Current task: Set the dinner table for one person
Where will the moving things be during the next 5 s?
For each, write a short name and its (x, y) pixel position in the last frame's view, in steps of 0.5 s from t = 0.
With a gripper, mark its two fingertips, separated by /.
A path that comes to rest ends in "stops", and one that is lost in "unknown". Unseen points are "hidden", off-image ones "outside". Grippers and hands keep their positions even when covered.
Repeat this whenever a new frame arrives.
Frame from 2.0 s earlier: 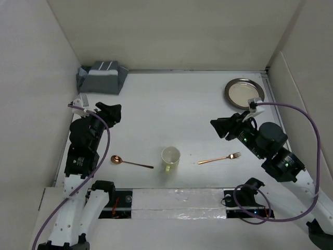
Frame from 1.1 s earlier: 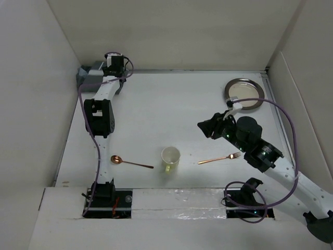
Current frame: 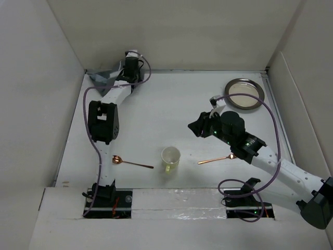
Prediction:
grey striped cloth placemat: (111, 79) (173, 96) (171, 116) (171, 116) (171, 116) (171, 116) (169, 114) (159, 106) (145, 108) (134, 106) (131, 105)
robot's left gripper: (134, 77)/(136, 76) (145, 96)/(147, 95) (141, 106)/(148, 103) (169, 114)/(179, 116) (179, 116)/(188, 123) (178, 116)/(183, 121) (181, 114)/(182, 114) (131, 74)/(133, 73) (120, 85)/(121, 85) (93, 93)/(94, 92) (100, 99)/(101, 98)
robot's right gripper: (188, 124)/(193, 123) (190, 120)/(194, 119) (192, 128)/(195, 128) (201, 123)/(206, 124) (225, 118)/(230, 120) (215, 123)/(220, 125) (211, 125)/(217, 126) (193, 127)/(203, 129) (175, 124)/(185, 125) (163, 123)/(173, 122) (152, 121)/(160, 121)

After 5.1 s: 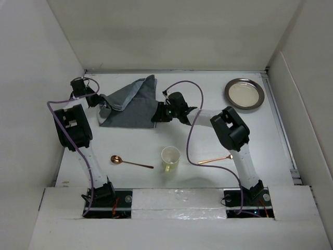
grey striped cloth placemat: (131, 105) (150, 103) (160, 103) (161, 103) (161, 103) (161, 103) (160, 103) (158, 100) (156, 100) (153, 107) (148, 110)
robot's left gripper: (102, 99)/(102, 99) (121, 93)/(122, 92) (110, 102)/(116, 98) (142, 91)/(157, 97) (141, 106)/(154, 116) (140, 107)/(151, 116) (139, 103)/(140, 104) (131, 87)/(132, 88) (125, 106)/(127, 105) (124, 120)/(124, 119) (119, 128)/(120, 127)
robot's right gripper: (152, 121)/(155, 121) (184, 100)/(184, 100) (191, 103)/(198, 105) (199, 105)/(202, 106) (200, 108)/(207, 109) (198, 112)/(205, 113) (189, 123)/(198, 125) (183, 111)/(184, 111) (194, 70)/(202, 73) (165, 109)/(165, 109) (143, 132)/(149, 128)

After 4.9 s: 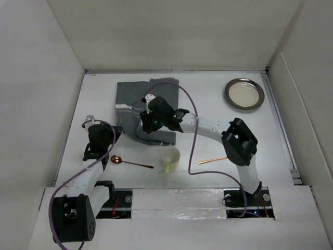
grey striped cloth placemat: (148, 110) (148, 110) (148, 110) (150, 106) (156, 95) (166, 90) (166, 81) (172, 77) (169, 105) (169, 110) (172, 114)
robot's left gripper: (120, 128)/(120, 127) (120, 128)/(121, 127) (120, 129)/(121, 128) (120, 128)/(121, 128) (108, 86)/(109, 85) (94, 63)/(95, 62) (116, 44)/(117, 43) (118, 87)/(119, 86) (126, 127)/(127, 126) (119, 130)/(120, 129) (124, 140)/(124, 139)
robot's right gripper: (144, 129)/(150, 126) (141, 138)/(147, 133) (138, 138)/(144, 134) (145, 130)/(145, 130) (200, 70)/(200, 70) (242, 56)/(242, 56) (220, 45)/(220, 45) (220, 81)/(220, 81) (215, 124)/(215, 124) (220, 134)/(220, 134) (223, 136)/(223, 136)

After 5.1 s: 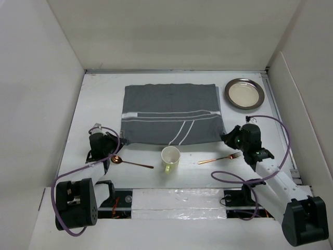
metal-rimmed plate: (245, 94) (245, 94) (245, 94) (245, 94) (244, 92) (245, 95) (227, 88) (202, 92) (178, 108) (171, 116) (171, 117)
robot's left gripper: (124, 140)/(125, 139) (120, 137)/(125, 133) (111, 109)/(113, 108) (116, 122)/(121, 121) (116, 122)/(121, 122) (116, 123)/(119, 122) (119, 123)/(122, 123) (120, 124)/(123, 123) stops
robot's right gripper: (223, 137)/(223, 137) (225, 131)/(232, 135) (249, 108)/(249, 108) (254, 107)/(256, 116) (251, 101)/(252, 107) (253, 104)/(253, 104) (260, 100)/(260, 100) (195, 107)/(195, 107) (189, 112)/(189, 112) (188, 118)/(188, 118) (195, 111)/(198, 112)

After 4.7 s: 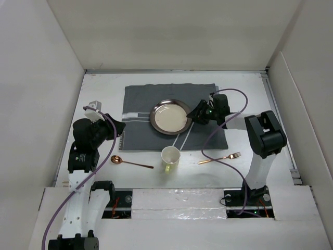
yellow-green mug: (171, 158) (171, 158) (171, 158) (172, 158) (207, 86) (209, 85) stops
robot's left gripper: (120, 124)/(124, 123) (121, 124)/(124, 123) (121, 124)/(123, 123) (121, 123)/(124, 123) (121, 123)/(124, 123) (121, 124)/(125, 123) (121, 124)/(125, 123) (121, 124)/(125, 123) (122, 123)/(123, 123) (112, 120)/(117, 119) (103, 113)/(111, 112)
robot's right gripper: (187, 116)/(191, 119) (196, 112)/(196, 112) (176, 153)/(185, 147) (178, 151)/(178, 151) (214, 85)/(214, 85) (220, 83)/(220, 83) (220, 84)/(220, 84) (218, 80)/(222, 81) (206, 80)/(206, 80) (142, 164)/(144, 160) (128, 165)/(132, 159)

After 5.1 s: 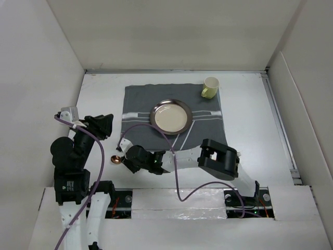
copper spoon: (130, 162) (134, 167) (165, 125) (203, 114) (201, 116) stops
robot's left gripper: (104, 114)/(112, 113) (104, 116)/(112, 115) (111, 124)/(119, 122) (113, 124)/(121, 122) (114, 124)/(122, 122) (114, 124)/(122, 122) (125, 115)/(127, 115) (135, 53)/(140, 52) (207, 142)/(213, 148) (219, 150)/(226, 159) (224, 154)/(229, 161)
robot's right gripper: (128, 165)/(131, 159) (132, 165)/(132, 165) (164, 123)/(164, 123) (204, 113)/(204, 113) (201, 114)/(201, 114) (199, 116)/(202, 116) (210, 102)/(210, 102) (239, 87)/(242, 87) (267, 100)/(267, 100) (263, 104)/(263, 104) (261, 104)/(261, 104)

